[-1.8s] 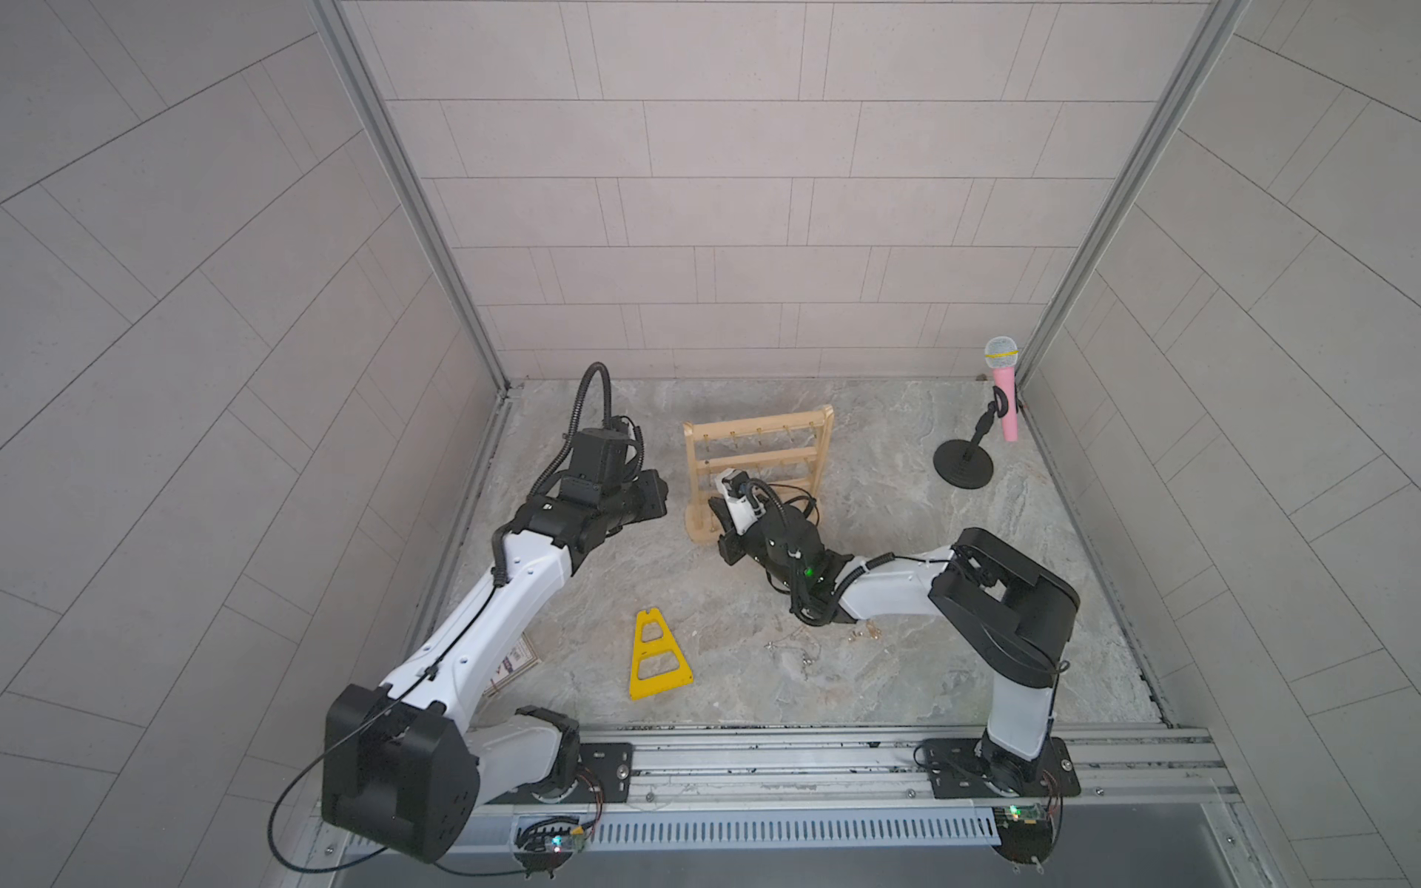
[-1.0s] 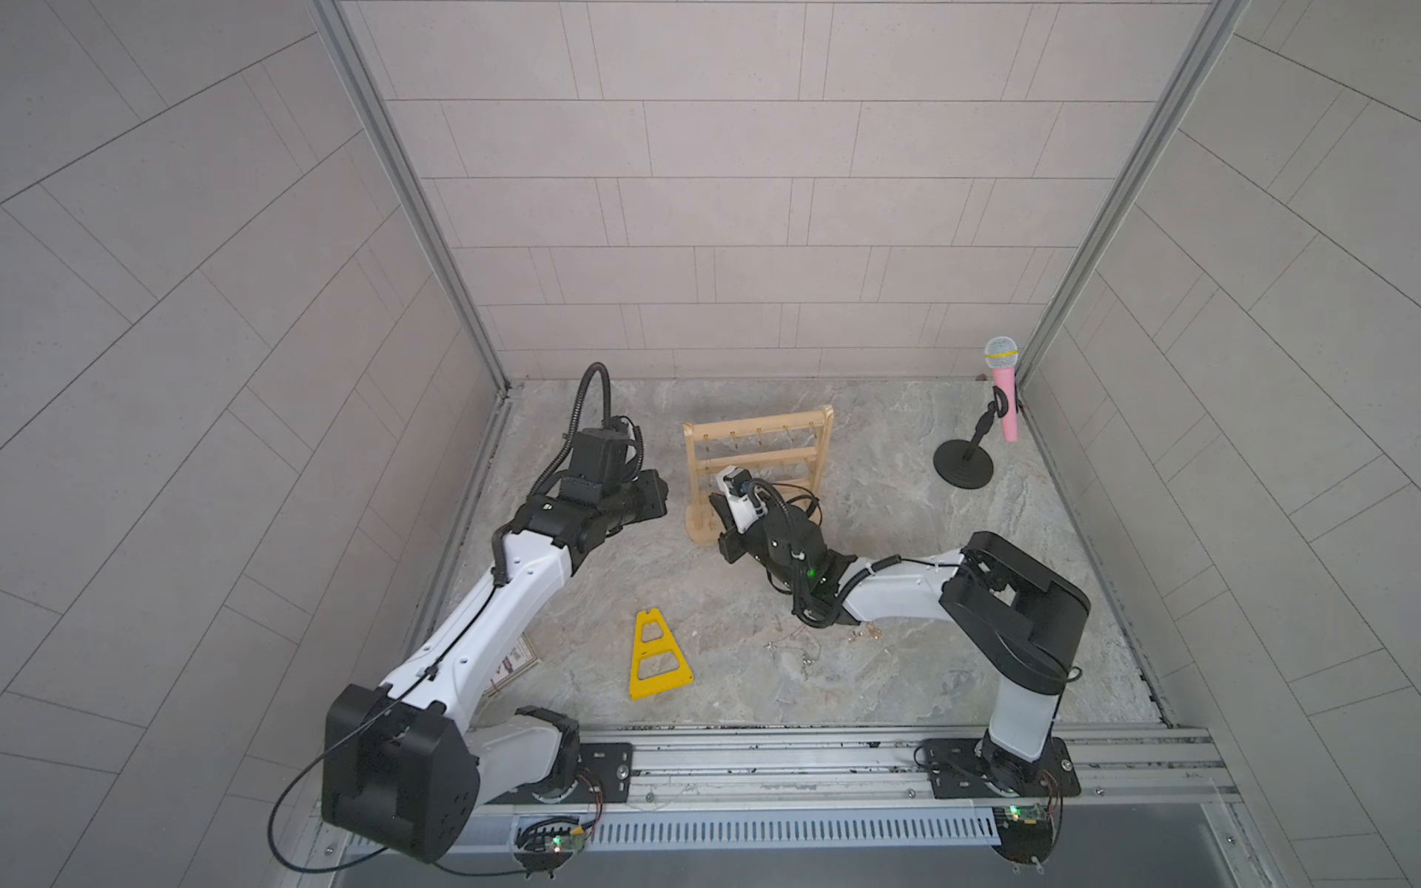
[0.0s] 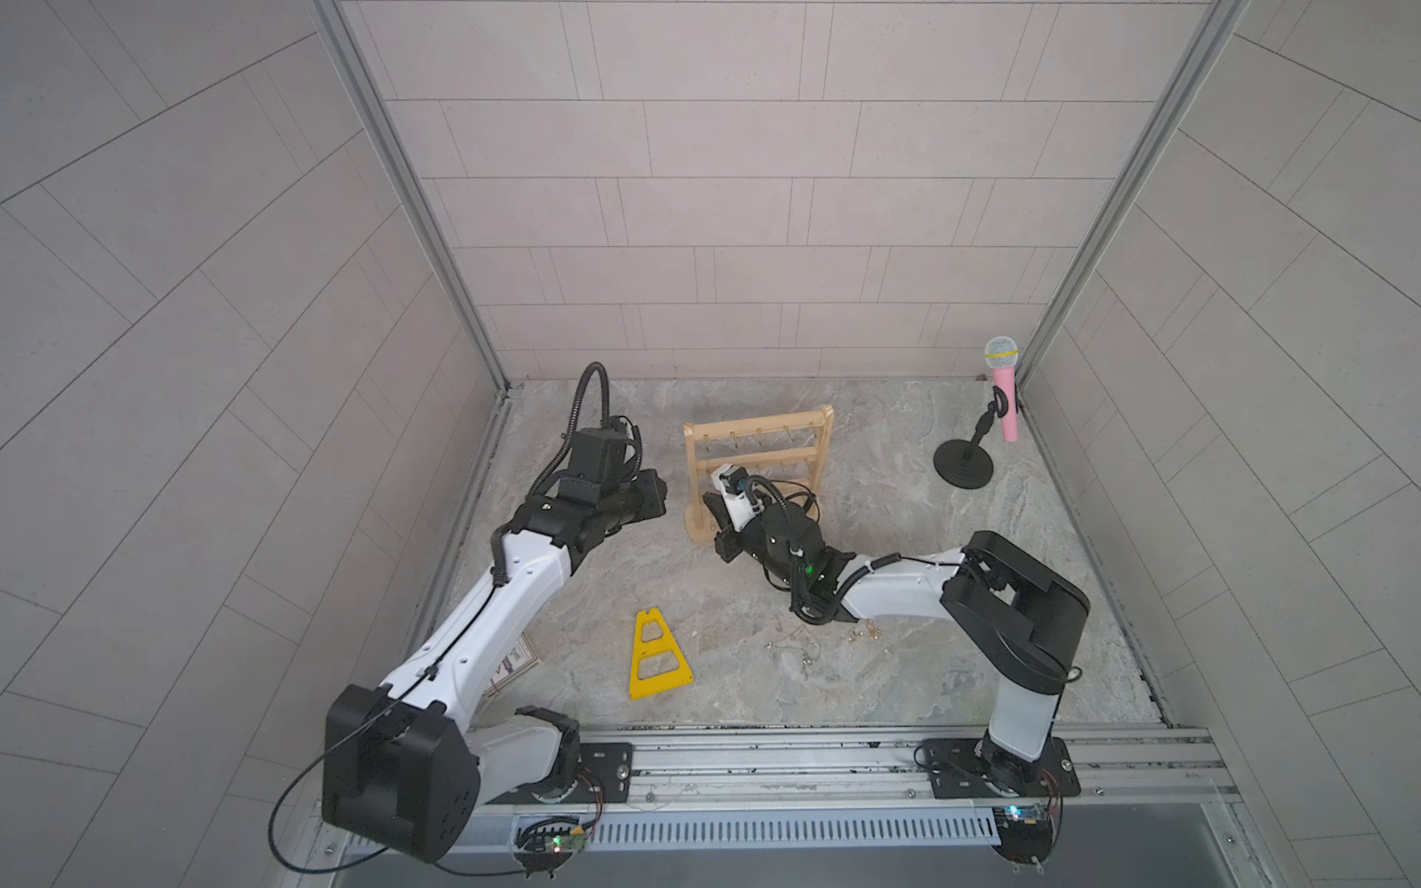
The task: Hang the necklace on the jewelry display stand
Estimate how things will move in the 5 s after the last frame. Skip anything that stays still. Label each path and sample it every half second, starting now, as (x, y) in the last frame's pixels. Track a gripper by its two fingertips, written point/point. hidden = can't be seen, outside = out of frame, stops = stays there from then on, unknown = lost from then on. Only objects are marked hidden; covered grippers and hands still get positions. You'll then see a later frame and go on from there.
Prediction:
left gripper: (659, 506)/(662, 486) (659, 506)/(662, 486) (659, 506)/(662, 486) (659, 506)/(662, 486) (659, 506)/(662, 486) (659, 506)/(662, 486) (661, 514)/(664, 494) (670, 552)/(674, 531) (679, 591)/(684, 568) (686, 599)/(693, 577) (693, 608)/(702, 586)
right gripper: (704, 497)/(719, 486) (705, 496)/(721, 485) (707, 494)/(723, 483) (709, 494)/(725, 483) (710, 495)/(725, 484) (709, 496)/(725, 485) (722, 511)/(737, 499) (768, 555)/(783, 544) (815, 599)/(828, 588) (810, 616)/(814, 599) (806, 633)/(799, 610)

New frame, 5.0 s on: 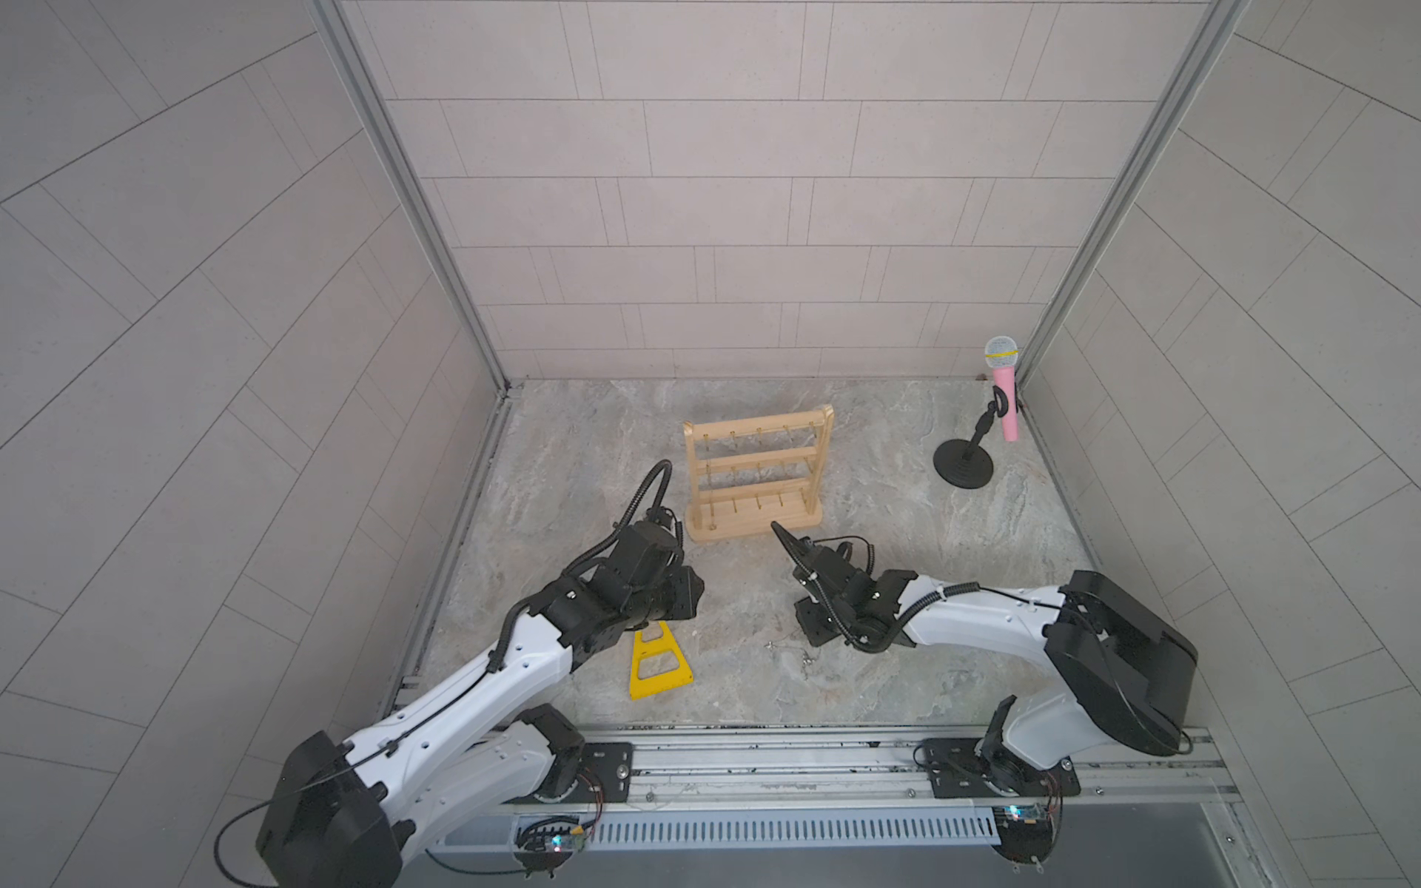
left gripper: (693, 608)/(702, 586) (691, 608)/(698, 585) (688, 608)/(695, 584) (704, 619)/(713, 595) (719, 615)/(731, 591) (704, 602)/(715, 579) (722, 610)/(735, 589) (740, 619)/(754, 598) (743, 623)/(759, 601) (731, 621)/(746, 597) (728, 621)/(742, 600)

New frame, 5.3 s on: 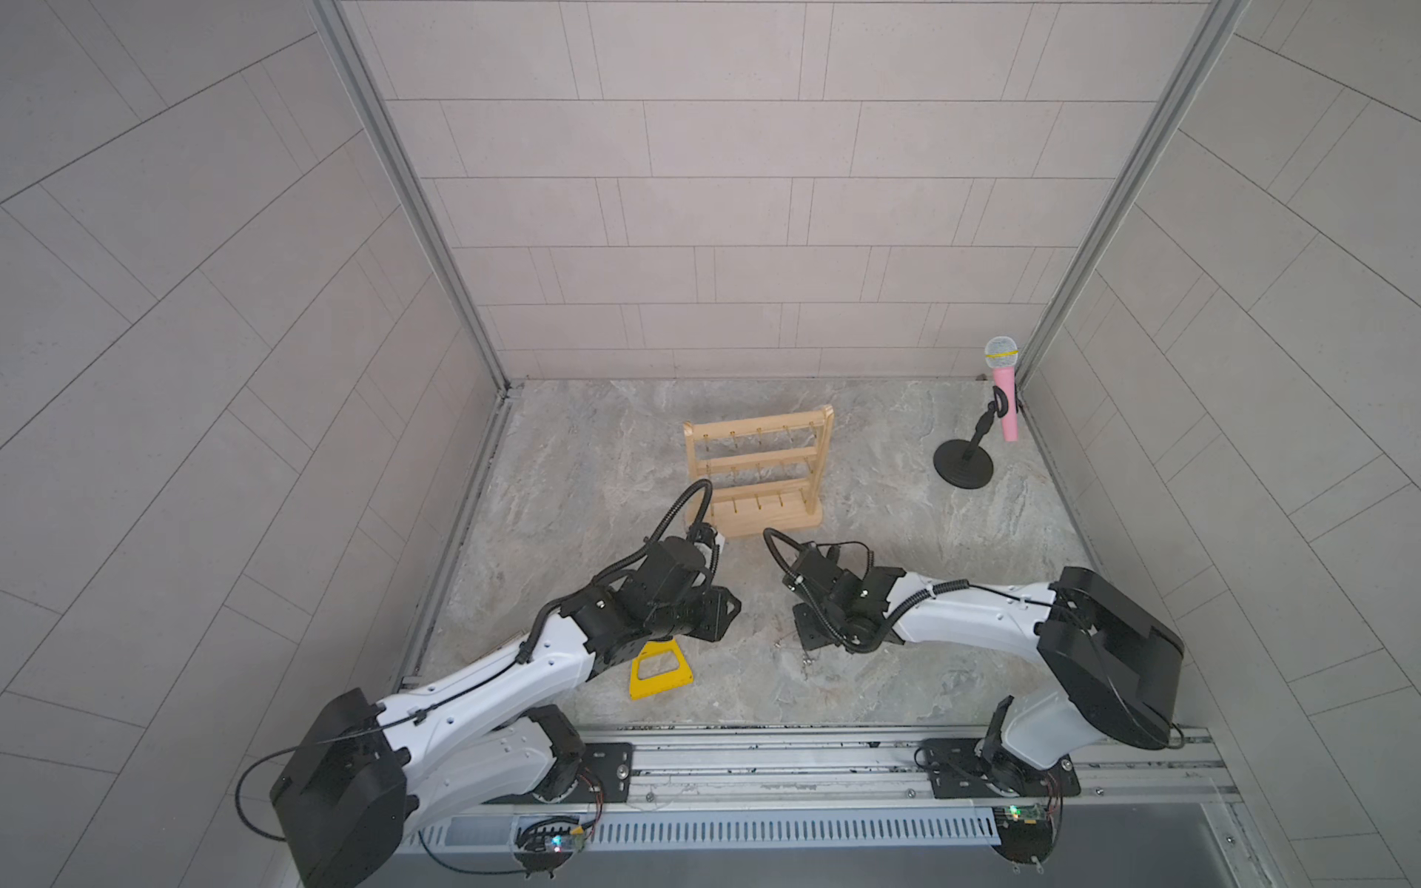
thin silver chain necklace: (802, 653) (806, 650) (802, 637) (802, 634) (802, 633) (802, 633) (802, 633) (806, 635) (808, 629) (807, 621) (805, 612)
left gripper: (728, 624)/(742, 604) (750, 633)/(766, 615) (768, 653)/(788, 633) (761, 632)/(779, 610) (736, 610)/(750, 588) (733, 615)/(748, 593) (733, 615)/(748, 595) (742, 622)/(757, 602) (769, 632)/(787, 613) (780, 631)/(798, 613) (782, 630)/(802, 610)
right gripper: (802, 633)/(797, 619) (808, 619)/(804, 606) (813, 597)/(810, 584) (814, 606)/(807, 591) (803, 627)/(794, 607) (799, 630)/(791, 608) (797, 624)/(791, 606) (804, 608)/(799, 599) (805, 592)/(803, 587) stops

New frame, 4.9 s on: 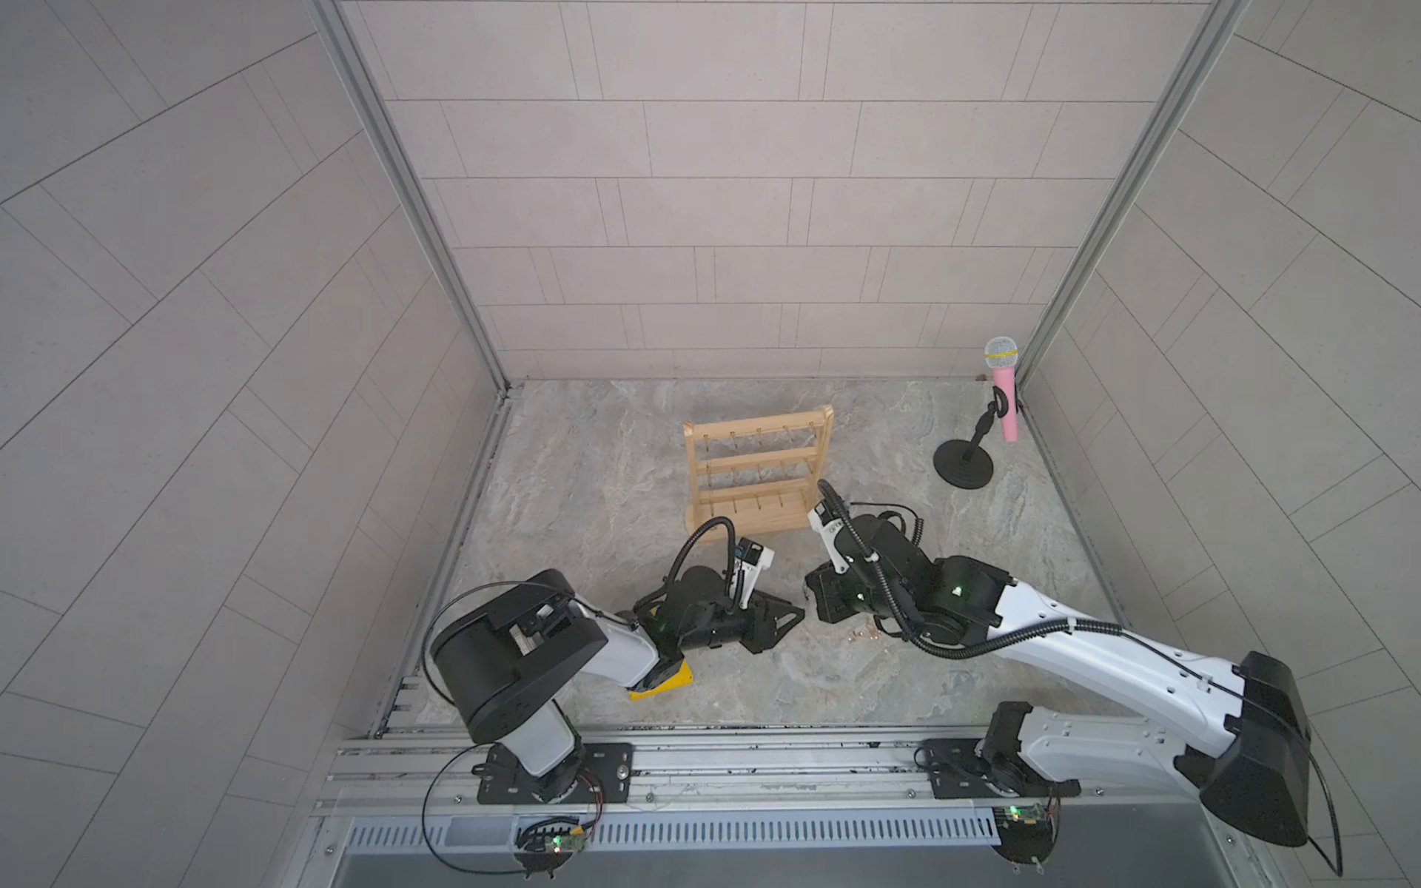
left gripper: (784, 633)/(804, 613) (778, 621)/(795, 599) (782, 617)/(797, 599) (779, 615)/(793, 599) (777, 615)/(791, 597) (779, 621)/(792, 604) (781, 614)/(789, 601) (784, 599)/(786, 595) (779, 593)/(782, 588) (766, 586)/(766, 579) (789, 587)/(787, 582)

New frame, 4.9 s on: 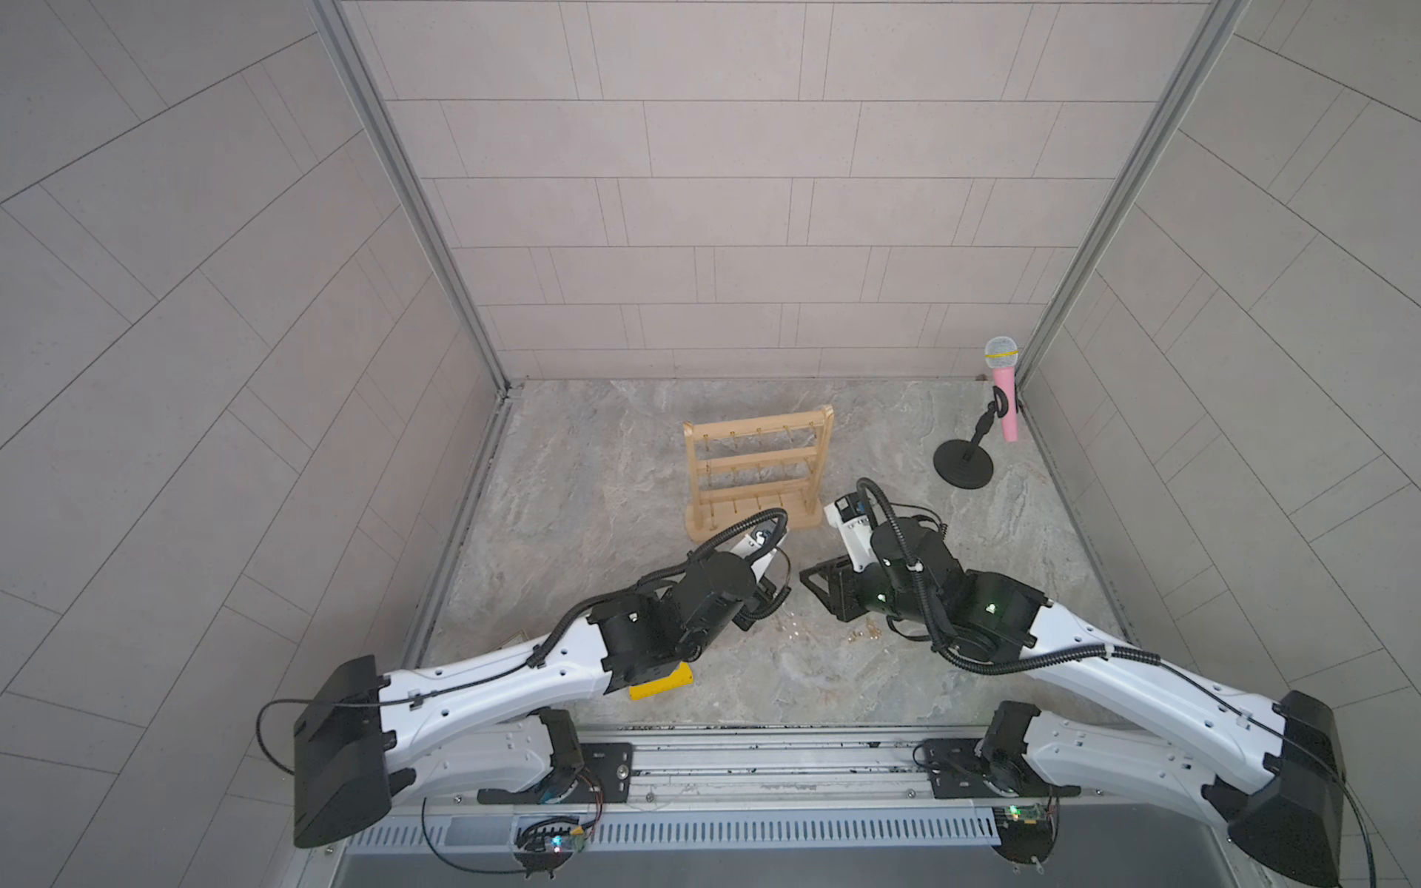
left gripper: (788, 591)/(786, 586) (793, 571)/(791, 564) (802, 564)/(799, 557) (795, 562)/(793, 556) (792, 561)/(790, 554) (791, 559)/(788, 552) (791, 558)/(788, 551) (791, 557)/(788, 551) (791, 557)/(788, 551) (785, 552)/(783, 545) (784, 547)/(782, 540)
right gripper: (799, 579)/(802, 573) (799, 564)/(804, 553) (799, 564)/(806, 546) (791, 565)/(798, 548) (788, 566)/(794, 548) (788, 562)/(795, 543) (796, 555)/(805, 529) (790, 556)/(799, 528) stops

